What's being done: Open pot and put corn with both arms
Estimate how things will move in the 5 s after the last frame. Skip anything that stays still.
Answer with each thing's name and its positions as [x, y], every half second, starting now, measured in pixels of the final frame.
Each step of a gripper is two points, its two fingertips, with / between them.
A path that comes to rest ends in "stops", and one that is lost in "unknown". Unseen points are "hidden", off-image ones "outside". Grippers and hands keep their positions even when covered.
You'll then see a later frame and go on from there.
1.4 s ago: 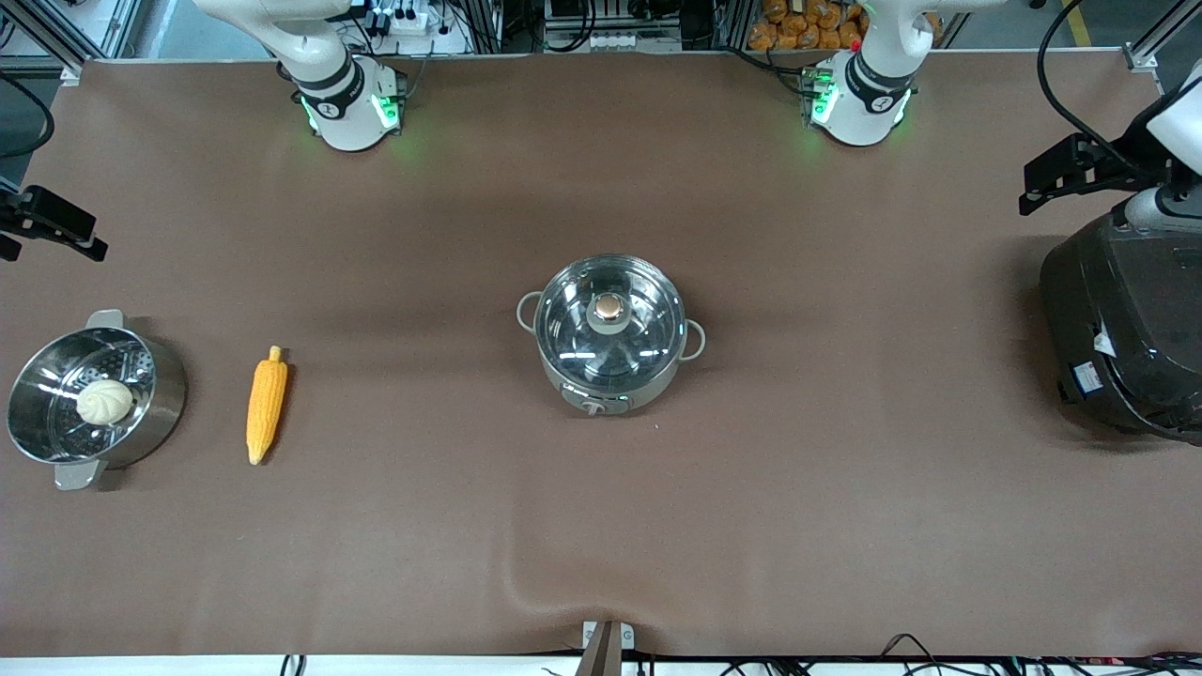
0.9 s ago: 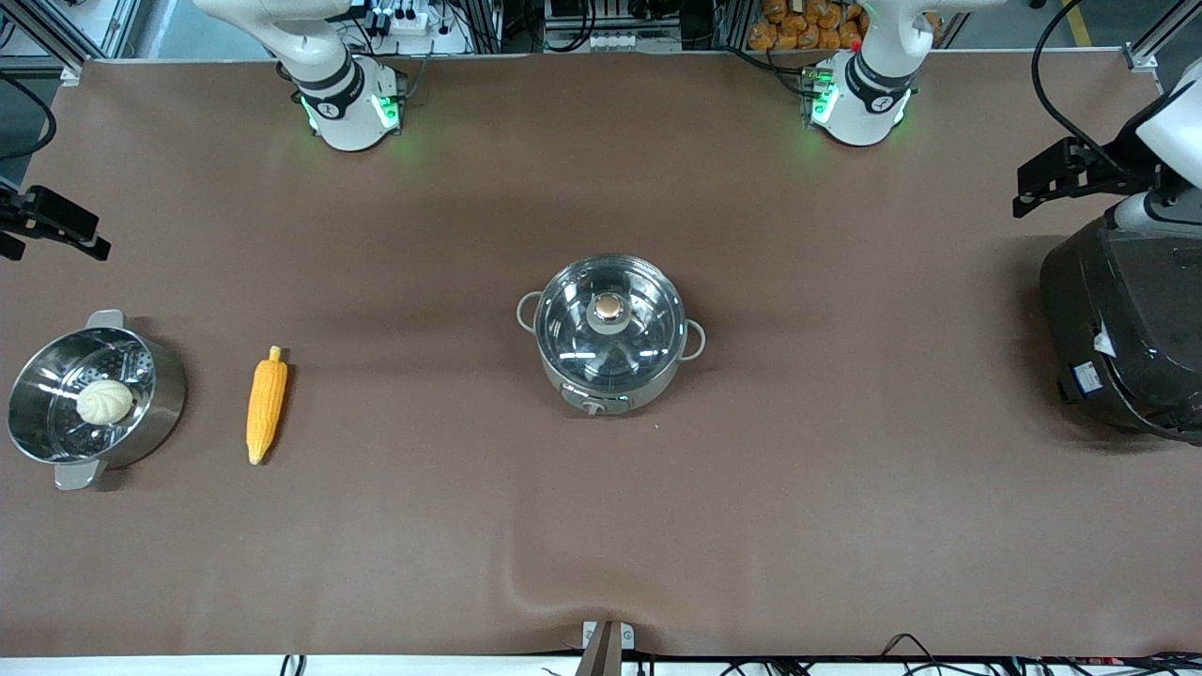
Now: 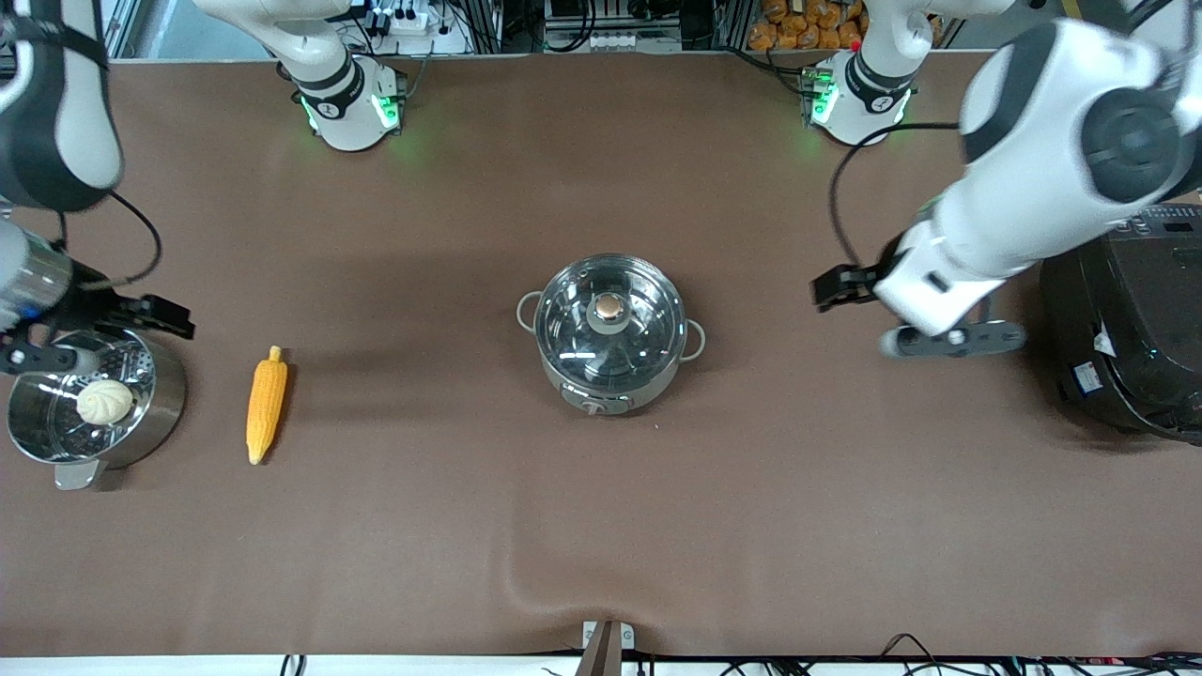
yellow corn cob: [267, 406] [267, 406] [267, 406] [267, 406] [263, 394] [229, 379] [309, 369] [465, 335] [586, 317] [618, 326] [612, 330]
glass pot lid with knob: [608, 321] [608, 321] [608, 321] [608, 321] [608, 321] [608, 321] [651, 331] [788, 380] [871, 408] [863, 414] [856, 410]
robot's left gripper: [814, 308]/[883, 304] [674, 319]/[737, 314] [599, 303]/[657, 300] [577, 308]/[632, 305] [584, 316]/[631, 312] [589, 315]/[618, 311] [611, 316]/[642, 309] [799, 399]/[827, 382] [874, 412]/[901, 398] [858, 416]/[883, 404] [851, 412]/[876, 400]
robot's right gripper: [129, 334]/[193, 335] [201, 381]/[255, 381] [228, 402]/[278, 402] [247, 398]/[281, 399] [254, 386]/[274, 385] [223, 369]/[245, 367] [276, 374]/[298, 370] [450, 322]/[474, 323] [598, 300]/[621, 299] [590, 322]/[629, 322] [448, 328]/[510, 331]

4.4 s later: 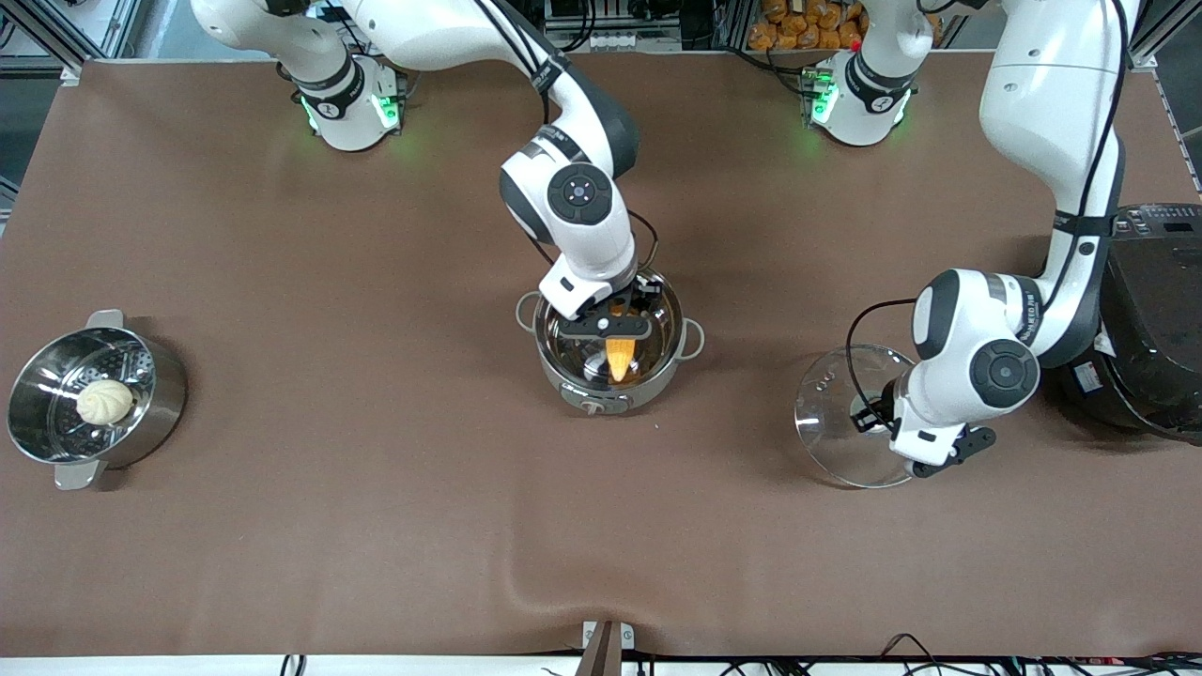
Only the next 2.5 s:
robot's left gripper: [862, 419]/[886, 407] [853, 412]/[877, 400] [844, 417]/[889, 396] [902, 385]/[961, 366] [966, 257]/[1043, 249] [1034, 213]/[1122, 217]
robot's right gripper: [609, 315]/[636, 315] [510, 326]/[569, 327] [289, 329]/[357, 339] [104, 273]/[184, 275] [43, 258]/[124, 264] [54, 262]/[133, 263]

